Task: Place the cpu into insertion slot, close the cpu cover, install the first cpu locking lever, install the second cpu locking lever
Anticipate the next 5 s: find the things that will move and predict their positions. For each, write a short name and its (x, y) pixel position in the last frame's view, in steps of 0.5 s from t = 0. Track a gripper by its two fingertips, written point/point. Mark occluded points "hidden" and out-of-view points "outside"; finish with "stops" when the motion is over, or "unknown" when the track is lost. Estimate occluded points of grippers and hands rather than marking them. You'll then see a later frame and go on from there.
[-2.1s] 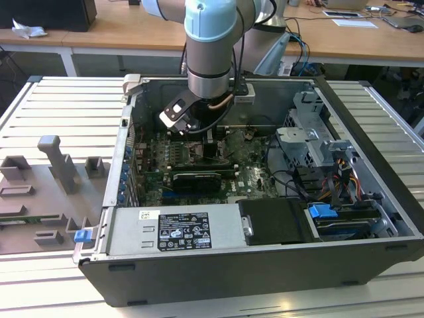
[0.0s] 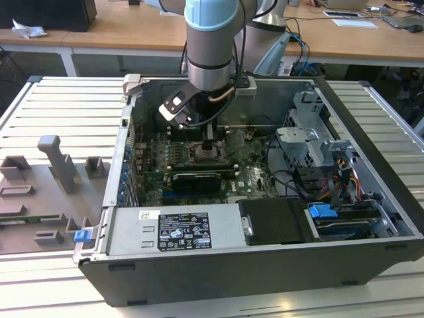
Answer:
gripper: (208, 150)/(208, 150) (208, 149)/(208, 149) (208, 148)/(208, 148) (208, 148)/(208, 148) (213, 140)/(212, 140) (216, 137)/(216, 137) (218, 137)/(218, 136) (220, 135)/(220, 135) (230, 134)/(230, 134) (236, 134)/(236, 134) (239, 134)/(239, 134)

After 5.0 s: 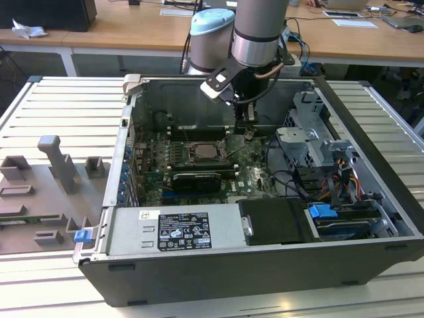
metal CPU socket cover: (233, 143) (233, 143) (233, 143) (233, 143) (233, 143) (233, 143) (233, 143) (228, 141) (224, 140) (222, 140) (217, 144)
gripper: (239, 134)/(239, 134) (243, 134)/(243, 134) (246, 134)/(246, 134) (248, 134)/(248, 134) (250, 135)/(250, 135) (251, 136)/(251, 136) (250, 137)/(249, 137) (247, 137)/(247, 136) (241, 137)/(241, 136) (236, 137)/(236, 137) (229, 137)/(229, 137)

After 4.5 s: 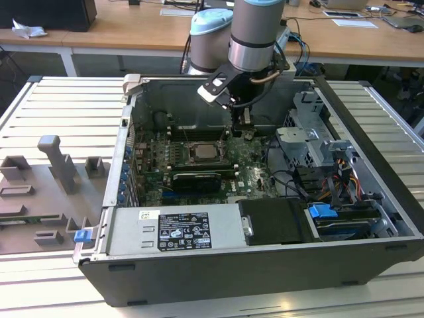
metal CPU socket cover: (222, 140) (217, 144) (212, 148) (207, 152) stops
gripper: (236, 137)/(236, 137) (229, 137)/(229, 137) (225, 138)/(225, 138) (222, 140)/(222, 139) (222, 141)/(222, 140) (221, 142)/(221, 142) (217, 144)/(217, 144) (210, 145)/(210, 145) stops

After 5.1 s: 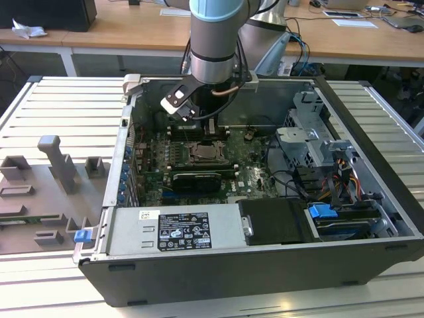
gripper: (207, 146)/(207, 145) (207, 145)/(207, 145) (207, 144)/(207, 144) (207, 141)/(207, 141) (208, 133)/(208, 133) stops

